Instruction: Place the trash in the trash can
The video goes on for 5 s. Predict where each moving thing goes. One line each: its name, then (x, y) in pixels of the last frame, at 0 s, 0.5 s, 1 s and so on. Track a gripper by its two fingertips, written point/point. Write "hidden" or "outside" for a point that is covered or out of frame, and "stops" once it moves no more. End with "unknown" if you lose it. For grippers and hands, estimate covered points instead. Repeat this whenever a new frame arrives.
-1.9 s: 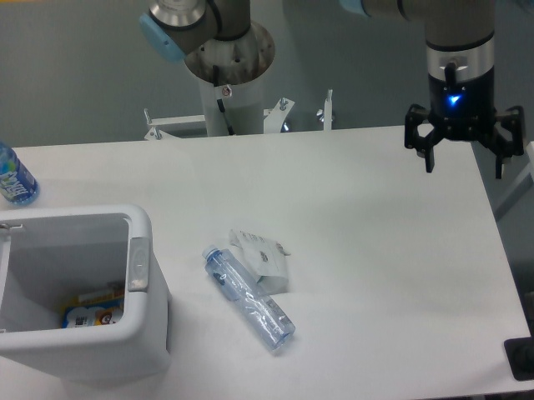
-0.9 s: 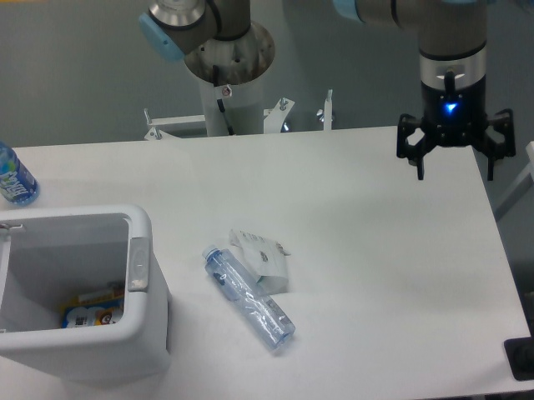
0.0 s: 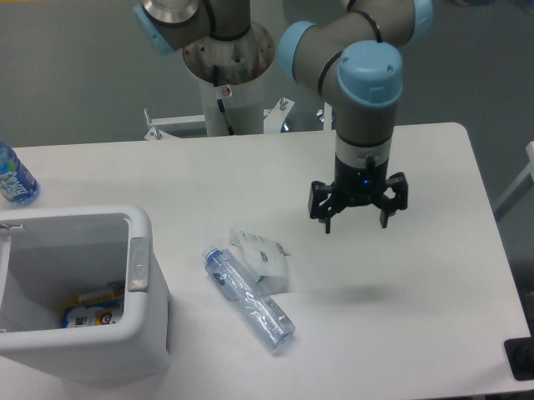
crumpled white wrapper: (263, 261) (263, 261) (263, 261) (263, 261) (269, 262) (278, 263) (295, 269) (315, 276) (299, 267) (186, 269) (94, 268)
gripper: (410, 209)/(356, 219) (329, 251)/(281, 252) (292, 269)/(245, 268) (283, 270)/(237, 268) (277, 269)/(260, 269) (277, 267)/(277, 267) (300, 260)/(300, 260) (335, 268)/(335, 268) (325, 257)/(325, 257) (194, 246)/(194, 246) (95, 239)/(95, 239)

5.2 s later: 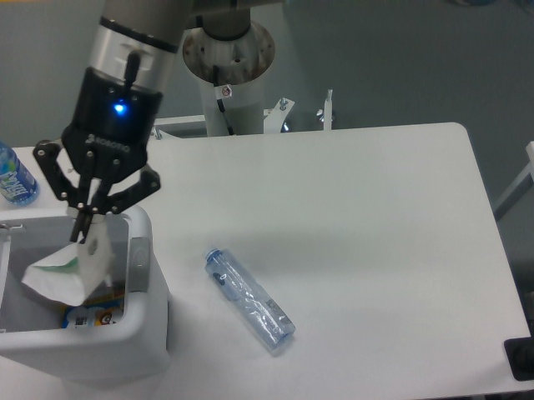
crumpled white wrapper: (73, 267) (60, 278) (57, 289) (73, 291) (97, 298) (102, 305) stops
gripper: (74, 238)/(74, 238) (60, 258)/(60, 258) (68, 275)/(68, 275) (72, 279)/(69, 278) (100, 285)/(41, 270) (169, 288)/(98, 277) (302, 307)/(247, 316) (316, 311)/(269, 327) (320, 315)/(278, 337) (310, 323)/(269, 346) (307, 322)/(267, 345)

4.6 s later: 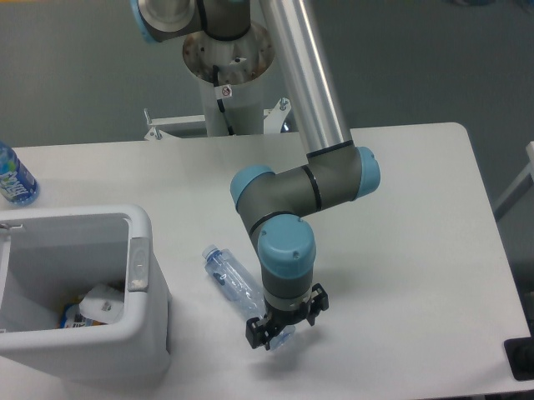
clear plastic bottle: (249, 299) (250, 298) (251, 296) (253, 296) (256, 296) (259, 297) (282, 315) (317, 329) (327, 329) (243, 302) (151, 297)
gripper: (310, 323)/(269, 346) (305, 323)/(267, 345) (298, 328)/(274, 341) (298, 328)/(275, 342) (300, 331)/(278, 343) (307, 332)/(283, 344) (331, 349)/(305, 362) (396, 363)/(366, 379) (407, 354)/(370, 368) (305, 313)/(255, 321) (146, 319)/(91, 320)

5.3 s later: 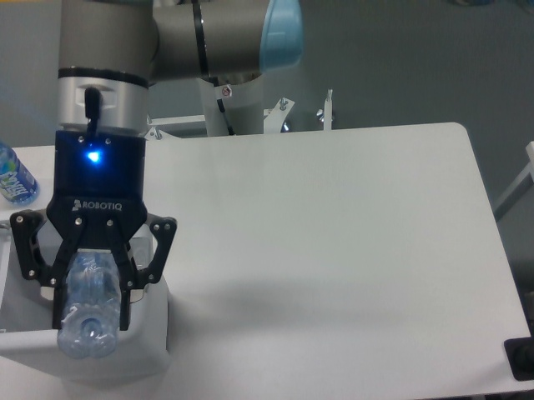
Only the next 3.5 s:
crumpled white wrapper: (102, 305) (102, 305) (102, 305) (97, 307) (88, 312) stops
clear plastic bottle: (91, 296) (69, 297) (49, 295) (45, 289) (60, 284) (65, 282) stops
gripper: (113, 330)/(63, 329) (83, 337)/(39, 332) (57, 332)/(10, 323) (64, 316)/outside (121, 310)/(44, 303) (277, 305)/(205, 316) (368, 278)/(306, 281) (404, 220)/(348, 212)

